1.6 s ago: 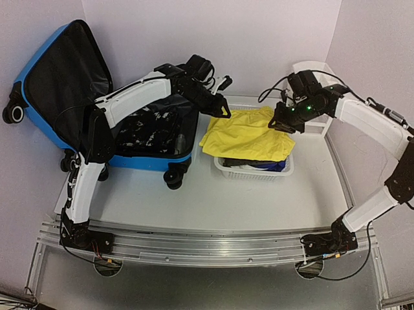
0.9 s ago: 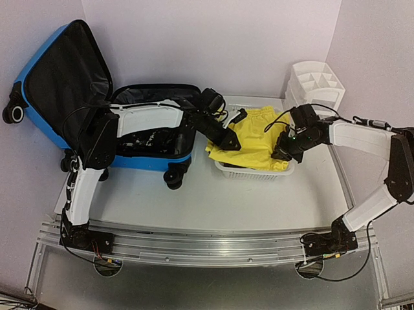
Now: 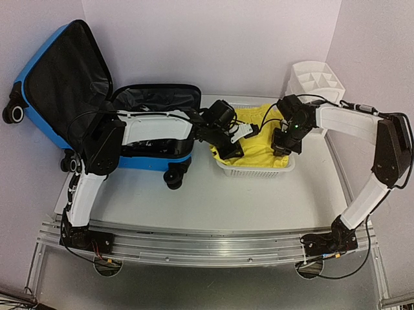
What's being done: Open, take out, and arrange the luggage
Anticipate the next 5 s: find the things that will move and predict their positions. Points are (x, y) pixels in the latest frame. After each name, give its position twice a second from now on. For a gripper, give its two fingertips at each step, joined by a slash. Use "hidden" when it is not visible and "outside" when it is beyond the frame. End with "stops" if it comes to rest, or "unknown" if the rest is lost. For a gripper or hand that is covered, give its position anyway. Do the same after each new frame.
black and white patterned garment: (148, 129) (148, 129) (148, 129) (148, 129) (148, 129) (148, 129) (147, 126) (146, 117) (147, 102) (171, 88) (218, 97)
left gripper: (241, 158)/(245, 154) (224, 128)/(227, 125) (199, 111)/(202, 107) (149, 123)/(153, 116) (120, 131)/(124, 121) (122, 129)/(125, 123) (125, 121)/(127, 119) (128, 109)/(130, 106) (131, 92)/(133, 90) (159, 78)/(160, 75) (205, 84)/(206, 81)
right gripper: (274, 156)/(273, 153) (266, 119)/(264, 116) (247, 100)/(246, 96) (199, 122)/(198, 113) (170, 137)/(169, 125) (167, 137)/(167, 130) (167, 131)/(167, 128) (166, 119)/(166, 116) (163, 100)/(163, 96) (186, 79)/(186, 76) (234, 82)/(234, 79)

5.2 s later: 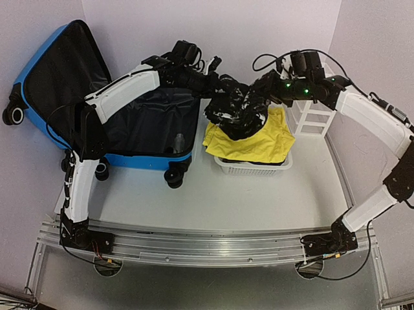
yellow shorts: (248, 133) (250, 136) (250, 136) (250, 137) (250, 138) (250, 137) (250, 137) (248, 136) (240, 125) (241, 111) (241, 107)
white perforated basket: (252, 142) (253, 143) (253, 143) (253, 143) (254, 143) (254, 143) (253, 143) (251, 142) (244, 132) (244, 121) (244, 117)
black and white patterned garment: (238, 107) (249, 126) (248, 125) (249, 127) (251, 129) (248, 127) (247, 126) (247, 124) (237, 113) (239, 100) (240, 96)
left gripper: (224, 92)/(225, 89) (230, 115)/(232, 111) (227, 119)/(231, 111) (229, 135)/(231, 131) (232, 138)/(234, 135) (230, 113)/(233, 110) (193, 98)/(196, 96) (187, 103)/(190, 100) (181, 102)/(184, 100) (179, 103)/(181, 100) (177, 105)/(180, 102)
right gripper: (255, 90)/(255, 87) (275, 121)/(274, 117) (294, 114)/(282, 106) (277, 133)/(275, 130) (276, 141)/(274, 137) (270, 118)/(268, 112) (256, 169)/(254, 165) (254, 173)/(255, 166) (246, 160)/(247, 155) (244, 142)/(245, 136) (242, 118)/(240, 112)

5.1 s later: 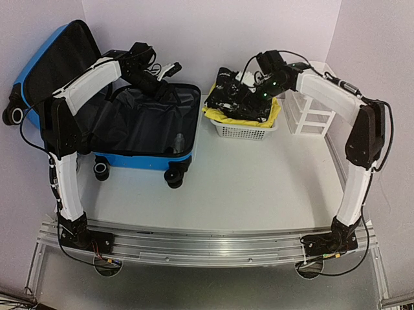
white drawer organizer: (313, 98) (313, 98) (313, 98) (314, 104) (316, 120) (318, 134) stops
clear plastic drawer: (312, 94) (312, 94) (312, 94) (312, 99) (314, 117) (316, 132) stops
left gripper: (177, 105)/(180, 103) (177, 109)/(180, 106) (176, 109)/(179, 106) (175, 108)/(178, 106) (175, 108)/(178, 106) (176, 109)/(179, 106) (179, 115)/(186, 108) (178, 118)/(188, 109) (170, 114)/(180, 105) (161, 110)/(172, 102) (160, 110)/(171, 102)
right gripper: (242, 111)/(238, 105) (323, 88)/(311, 86) (323, 87)/(315, 86) (320, 94)/(315, 93) (322, 113)/(318, 112) (325, 128)/(321, 126) (326, 119)/(318, 116) (321, 115)/(313, 111) (305, 123)/(299, 118) (289, 130)/(286, 125) (290, 131)/(288, 126)

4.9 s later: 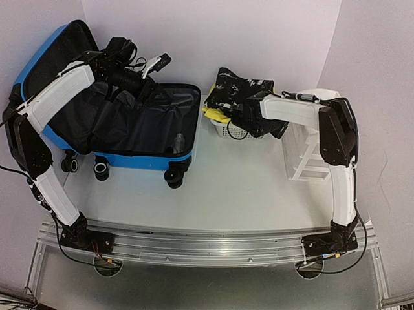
white drawer organizer: (318, 136) (318, 136) (320, 136) (315, 135) (310, 134) (310, 134) (310, 134) (311, 134) (311, 134) (311, 136) (309, 140)
clear plastic drawer: (315, 133) (316, 133) (318, 132) (311, 131) (304, 130) (304, 130) (304, 131) (304, 131) (304, 131) (302, 132) (295, 135)
right gripper: (289, 130)/(287, 125) (296, 132)/(294, 127) (300, 129)/(298, 124) (292, 127)/(291, 124) (280, 124)/(278, 121) (269, 120)/(267, 115) (270, 120)/(266, 114) (275, 121)/(269, 118) (281, 122)/(273, 121) (283, 123)/(274, 124) (274, 126)/(268, 125)

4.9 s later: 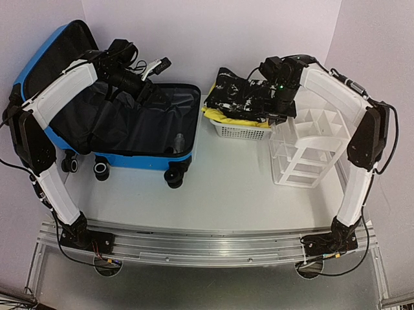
white drawer organizer: (310, 139) (306, 141) (305, 142) (312, 142) (318, 143) stops
clear plastic drawer: (296, 135) (288, 136) (285, 136) (292, 138) (298, 139) stops
small clear bottle: (180, 143) (180, 143) (180, 143) (180, 143) (180, 143) (178, 142) (175, 139) (171, 136) (167, 110) (166, 55) (171, 51)
left gripper: (158, 112)/(169, 104) (158, 112)/(169, 104) (158, 112)/(169, 104) (158, 113)/(169, 105) (158, 119)/(168, 112) (160, 124)/(169, 119) (161, 127)/(171, 123) (162, 130)/(173, 128) (166, 106)/(174, 105) (176, 47)/(174, 45) (181, 43)/(179, 41)
right gripper: (275, 125)/(270, 125) (267, 127)/(256, 127) (269, 126)/(255, 127) (283, 127)/(261, 127) (286, 123)/(266, 116) (286, 118)/(269, 107) (290, 116)/(270, 105) (293, 113)/(271, 103) (277, 96)/(257, 88) (226, 61)/(216, 55) (192, 58)/(187, 53)

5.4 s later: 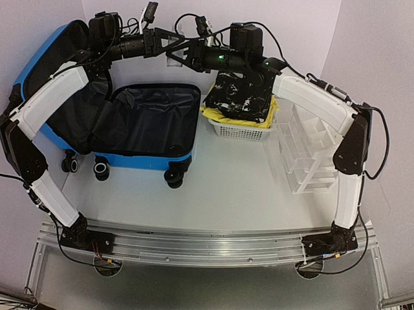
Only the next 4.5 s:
small clear bottle: (175, 48) (187, 63) (274, 111) (294, 130) (292, 139) stops
left gripper: (185, 39)/(183, 37) (186, 45)/(183, 46) (170, 68)/(167, 66) (166, 75)/(164, 73) (158, 102)/(159, 96) (151, 138)/(157, 134) (149, 155)/(158, 151) (153, 152)/(160, 147) (159, 143)/(167, 139) (164, 156)/(173, 151)
right gripper: (167, 55)/(166, 52) (178, 71)/(178, 68) (267, 112)/(264, 110) (288, 132)/(285, 132) (297, 134)/(284, 136) (297, 118)/(279, 120) (295, 110)/(277, 111) (287, 98)/(269, 99) (279, 92)/(264, 93) (274, 103)/(261, 102)

